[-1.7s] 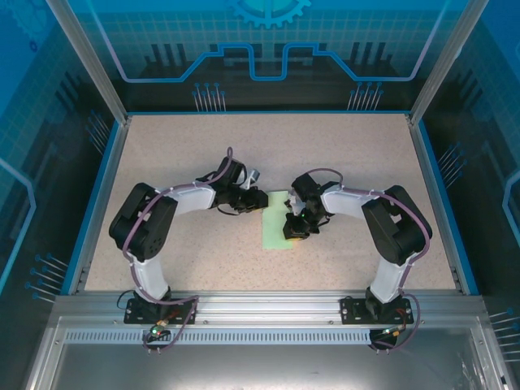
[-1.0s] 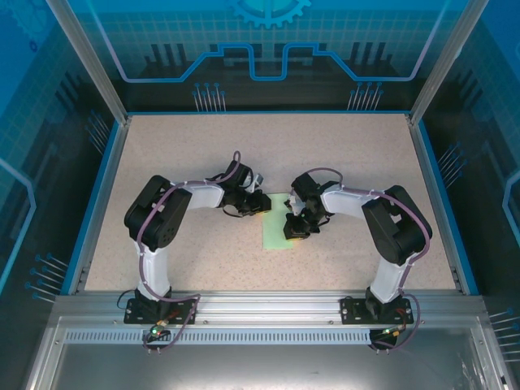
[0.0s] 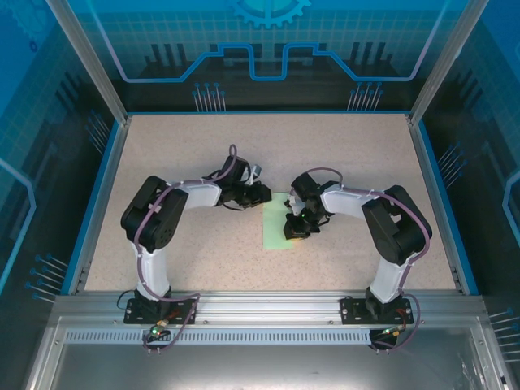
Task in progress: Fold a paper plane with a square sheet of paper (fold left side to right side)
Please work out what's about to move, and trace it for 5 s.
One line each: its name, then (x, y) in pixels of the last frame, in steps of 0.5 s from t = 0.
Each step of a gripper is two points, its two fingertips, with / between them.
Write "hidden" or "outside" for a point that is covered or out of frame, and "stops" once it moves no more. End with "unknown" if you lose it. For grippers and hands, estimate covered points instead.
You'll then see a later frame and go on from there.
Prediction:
robot's left gripper: (268, 200)/(271, 199) (270, 202)/(273, 201) (261, 188)/(264, 187) (255, 181)/(259, 180) (267, 221)/(272, 219) (262, 221)/(269, 219) (260, 221)/(271, 221) (280, 238)/(296, 250) (278, 233)/(296, 247) (284, 235)/(290, 240) (288, 236)/(288, 236)
robot's right gripper: (288, 240)/(290, 240) (289, 240)/(290, 240) (289, 240)/(290, 240) (284, 223)/(296, 223) (297, 217)/(312, 220) (287, 221)/(297, 225) (281, 213)/(289, 217) (279, 208)/(286, 213) (279, 209)/(287, 214) (280, 210)/(287, 214) (281, 204)/(291, 209)

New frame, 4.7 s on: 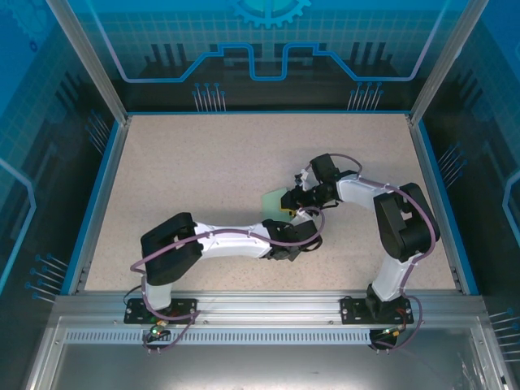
robot's left gripper: (286, 236)/(288, 238) (284, 235)/(284, 235) (273, 226)/(273, 226) (270, 227)/(270, 227) stops
robot's right gripper: (280, 209)/(287, 214) (290, 189)/(301, 196) (296, 219)/(298, 220) (290, 237)/(290, 237) (294, 239)/(294, 239) stops

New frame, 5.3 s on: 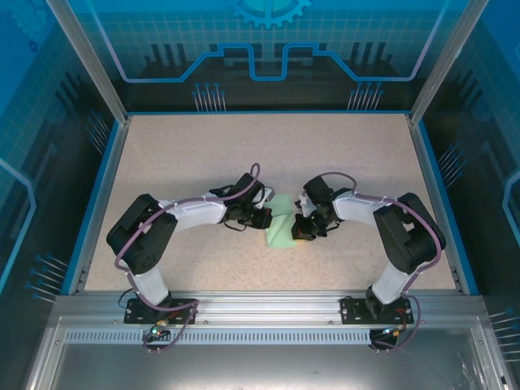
robot's left gripper: (268, 223)/(268, 223) (268, 226)/(268, 226) (268, 225)/(269, 225) (268, 226)/(268, 226) (268, 226)/(268, 226) (268, 226)/(268, 226) (269, 226)/(269, 226) (268, 226)/(269, 226) (265, 217)/(271, 219) (272, 233)/(277, 233) (274, 241)/(278, 241)
robot's right gripper: (294, 239)/(294, 239) (294, 239)/(294, 239) (294, 239)/(294, 239) (294, 238)/(294, 238) (284, 226)/(284, 226) (277, 220)/(277, 220) (279, 225)/(279, 225) (283, 227)/(283, 227) stops

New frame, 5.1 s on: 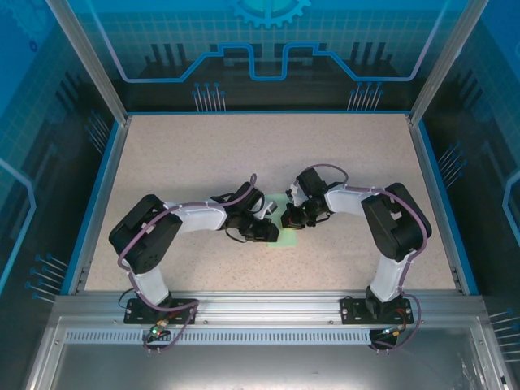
robot's left gripper: (273, 240)/(277, 241) (271, 241)/(275, 241) (269, 243)/(272, 244) (265, 249)/(266, 249) (272, 239)/(274, 239) stops
robot's right gripper: (283, 227)/(283, 227) (283, 227)/(283, 227) (283, 227)/(283, 227) (284, 228)/(284, 228) (284, 228)/(284, 228) (285, 225)/(285, 225) (279, 234)/(279, 234) (279, 235)/(279, 235) (285, 231)/(285, 231) (292, 222)/(292, 222) (302, 212)/(302, 212)

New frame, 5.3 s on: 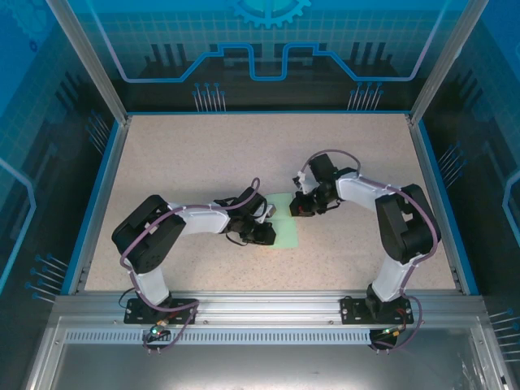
light green paper: (281, 220) (281, 220) (281, 220) (281, 220) (281, 220) (281, 220) (281, 220) (281, 219) (280, 219) (281, 187) (274, 160)
robot's left gripper: (270, 243)/(272, 243) (271, 240)/(274, 241) (278, 234)/(282, 234) (275, 239)/(278, 240) (266, 248)/(269, 249) (259, 228)/(267, 228) (267, 222)/(275, 221) (268, 221)/(270, 221) (266, 221)/(269, 221) (246, 194)/(264, 191) (251, 166)/(263, 164)
robot's right gripper: (291, 215)/(291, 215) (286, 226)/(286, 226) (286, 226)/(286, 226) (287, 226)/(287, 226) (287, 227)/(287, 227) (287, 212)/(294, 213) (296, 213)/(306, 216) (291, 215)/(300, 219) (281, 214)/(285, 216) (287, 190)/(287, 190) (286, 149)/(286, 149)

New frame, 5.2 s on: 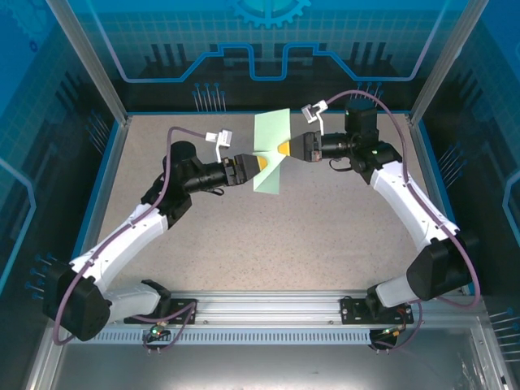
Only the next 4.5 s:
light green paper: (271, 150) (269, 149) (272, 172) (260, 205) (255, 224) (258, 227) (264, 227) stops
robot's left gripper: (257, 166)/(266, 163) (262, 159)/(263, 159) (265, 182)/(266, 182) (254, 211)/(254, 211) (253, 224)/(253, 224) (268, 231)/(272, 232) (267, 226)/(285, 228) (241, 225)/(258, 219) (247, 232)/(262, 225) (252, 232)/(259, 229)
robot's right gripper: (280, 150)/(280, 150) (276, 147)/(277, 148) (319, 150)/(331, 153) (349, 165)/(367, 176) (350, 169)/(369, 181) (349, 173)/(364, 187) (329, 181)/(344, 193) (285, 207)/(291, 209) (277, 208)/(284, 209) (284, 207)/(293, 207)

